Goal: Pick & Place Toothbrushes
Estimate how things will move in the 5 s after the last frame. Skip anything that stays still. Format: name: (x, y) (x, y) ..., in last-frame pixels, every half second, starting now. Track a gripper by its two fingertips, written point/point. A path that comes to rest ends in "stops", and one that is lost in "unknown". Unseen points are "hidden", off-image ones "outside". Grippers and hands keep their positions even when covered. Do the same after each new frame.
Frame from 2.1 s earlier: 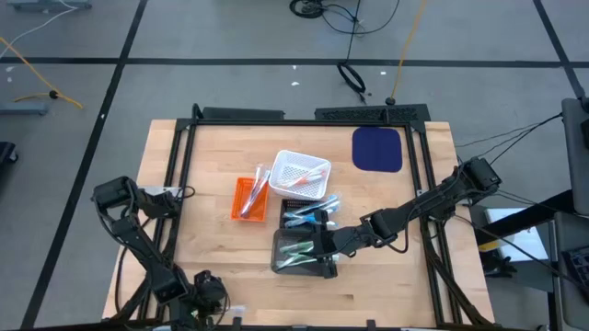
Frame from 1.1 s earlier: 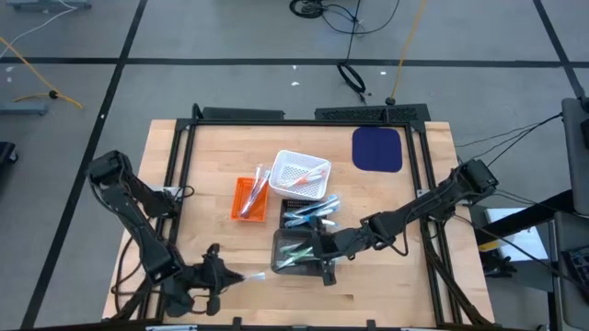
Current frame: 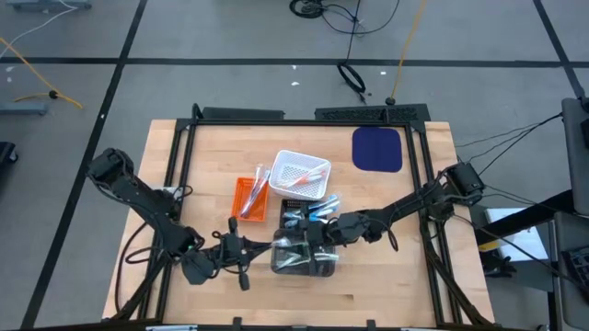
blue wrapped toothbrush: (302, 235) (302, 235) (302, 219) (302, 203) (302, 191) (302, 192) (303, 193) (304, 195) (304, 196) (305, 201) (305, 203)
robot's left gripper: (272, 247)/(272, 247) (271, 246)/(272, 247) (270, 243)/(271, 249) (267, 223)/(269, 229) (265, 211)/(268, 216) (274, 211)/(277, 217) (280, 223)/(282, 228) (283, 223)/(284, 229) (287, 217)/(290, 230) (283, 203)/(290, 221) (289, 213)/(290, 217)
robot's right gripper: (276, 246)/(275, 238) (276, 242)/(276, 242) (285, 222)/(285, 222) (277, 195)/(277, 195) (274, 195)/(274, 195) (274, 199)/(274, 199) (276, 200)/(276, 200) (276, 200)/(276, 200) (278, 202)/(278, 201) (278, 210)/(278, 210) (276, 210)/(276, 210)

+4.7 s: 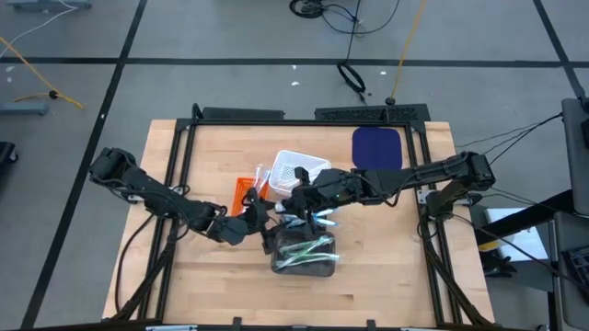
blue wrapped toothbrush: (305, 203) (305, 203) (309, 207) (311, 212) stops
purple wrapped toothbrush: (310, 216) (306, 216) (277, 201) (258, 190) (256, 190) stops
robot's left gripper: (286, 205)/(292, 221) (289, 214)/(289, 216) (273, 204)/(274, 205) (258, 194)/(258, 194) (255, 194)/(256, 194) (252, 192)/(253, 193) (247, 190)/(254, 195) (245, 176)/(253, 183) (243, 170)/(249, 178) (236, 176)/(240, 185) (234, 182)/(236, 191)
robot's right gripper: (277, 211)/(277, 211) (277, 211)/(276, 210) (299, 214)/(299, 207) (313, 222)/(313, 217) (322, 234)/(322, 230) (325, 240)/(325, 236) (322, 233)/(322, 231) (335, 224)/(335, 223) (359, 196)/(359, 196) (378, 183)/(378, 182) (372, 190)/(372, 189)

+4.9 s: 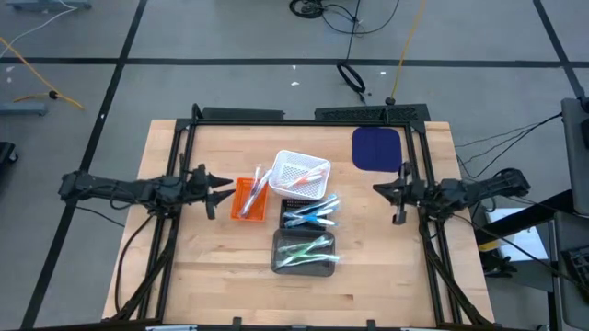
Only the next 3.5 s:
robot's right gripper: (374, 187)/(374, 186) (370, 192)/(371, 191) (373, 191)/(373, 190) (381, 169)/(382, 168) (370, 177)/(370, 176) (366, 193)/(366, 192) stops

